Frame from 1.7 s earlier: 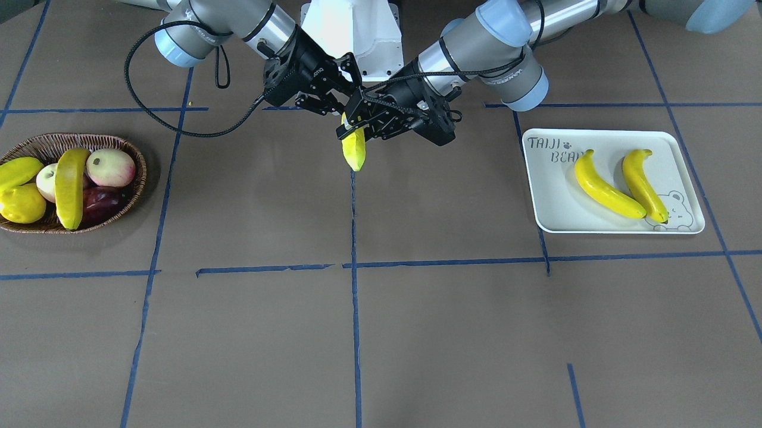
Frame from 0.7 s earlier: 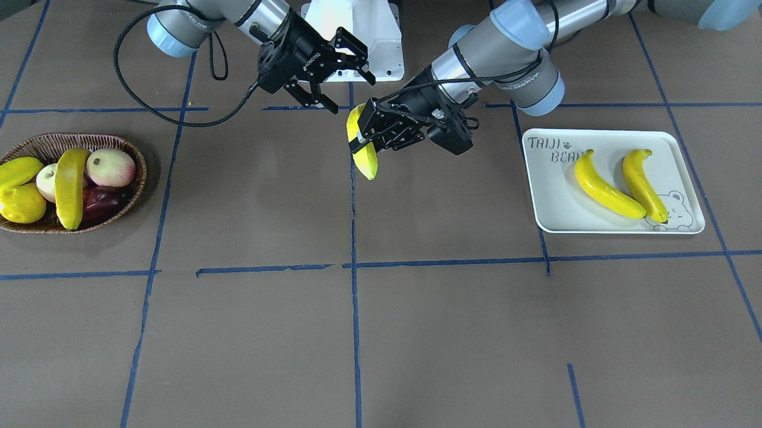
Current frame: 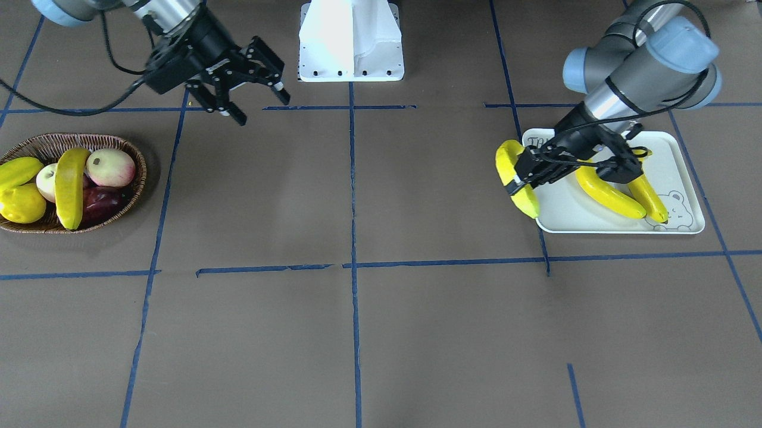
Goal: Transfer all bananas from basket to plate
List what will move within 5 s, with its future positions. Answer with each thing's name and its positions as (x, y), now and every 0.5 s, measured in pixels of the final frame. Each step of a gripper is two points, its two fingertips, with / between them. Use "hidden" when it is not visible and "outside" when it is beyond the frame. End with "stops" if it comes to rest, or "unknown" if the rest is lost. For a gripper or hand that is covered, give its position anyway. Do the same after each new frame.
bright yellow banana: (514, 178) (535, 182) (556, 186) (574, 189) stops
thick yellow banana: (70, 188) (70, 188) (70, 188) (70, 188) (70, 188) (70, 188) (69, 187) (67, 187) (115, 179) (177, 169) (234, 159)
robot's left gripper: (516, 194)/(506, 193) (581, 180)/(571, 181) (596, 176)/(575, 180) (594, 170)/(567, 173) (590, 170)/(562, 173) (589, 171)/(561, 174) (588, 172)/(560, 174) (587, 172)/(559, 174) (585, 171)/(557, 173) (564, 174)/(536, 174) (513, 169)/(489, 166)
robot's right gripper: (289, 102)/(250, 122) (187, 139)/(139, 152) (153, 150)/(103, 163) (99, 154)/(46, 165) (72, 163)/(20, 170) (90, 162)/(41, 169) (84, 165)/(60, 169) (83, 163)/(63, 167) (60, 139)/(38, 143) (110, 139)/(90, 145) (272, 129)/(254, 135)

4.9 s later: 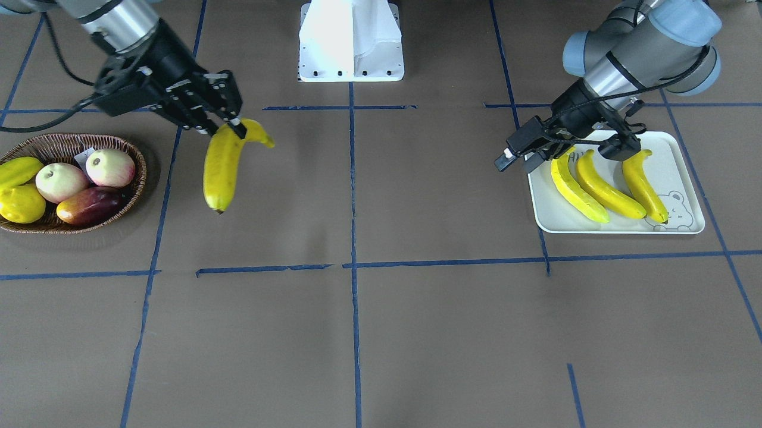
thick yellow banana: (226, 162) (268, 148) (310, 134) (349, 122) (361, 127) (372, 132) (406, 136) (512, 139) (600, 143) (615, 151) (621, 165)
robot's left gripper: (525, 171)/(500, 169) (457, 152)/(431, 145) (382, 128)/(351, 116) (352, 129)/(325, 119) (341, 128)/(328, 123) (343, 131)/(331, 127) (404, 169)/(393, 169) (543, 169)/(532, 170) (608, 167)/(596, 169) (623, 175)/(612, 178) (659, 179)/(629, 185)
robot's right gripper: (243, 135)/(225, 141) (337, 101)/(321, 109) (359, 90)/(344, 99) (363, 86)/(347, 94) (362, 86)/(346, 95) (370, 69)/(333, 92) (343, 53)/(304, 80) (230, 96)/(186, 115) (143, 138)/(88, 151) (84, 160)/(25, 172) (30, 174)/outside

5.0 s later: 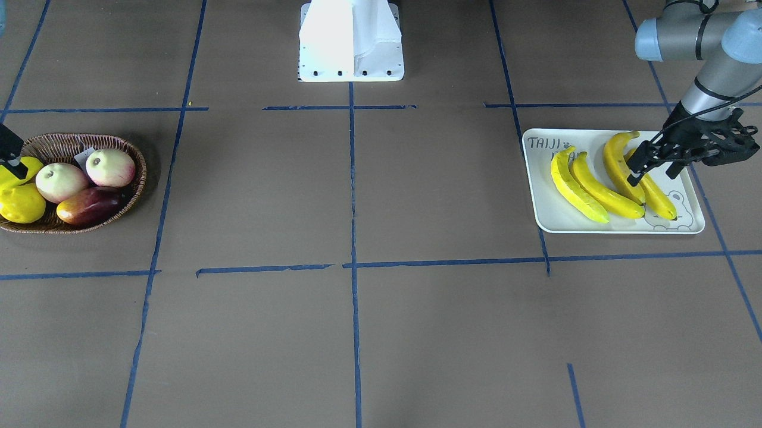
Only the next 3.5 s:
robot's left gripper: (663, 180)/(631, 185) (701, 177)/(664, 183) outside/(743, 165) outside stops
robot's right gripper: (25, 175)/outside outside outside outside outside outside outside outside

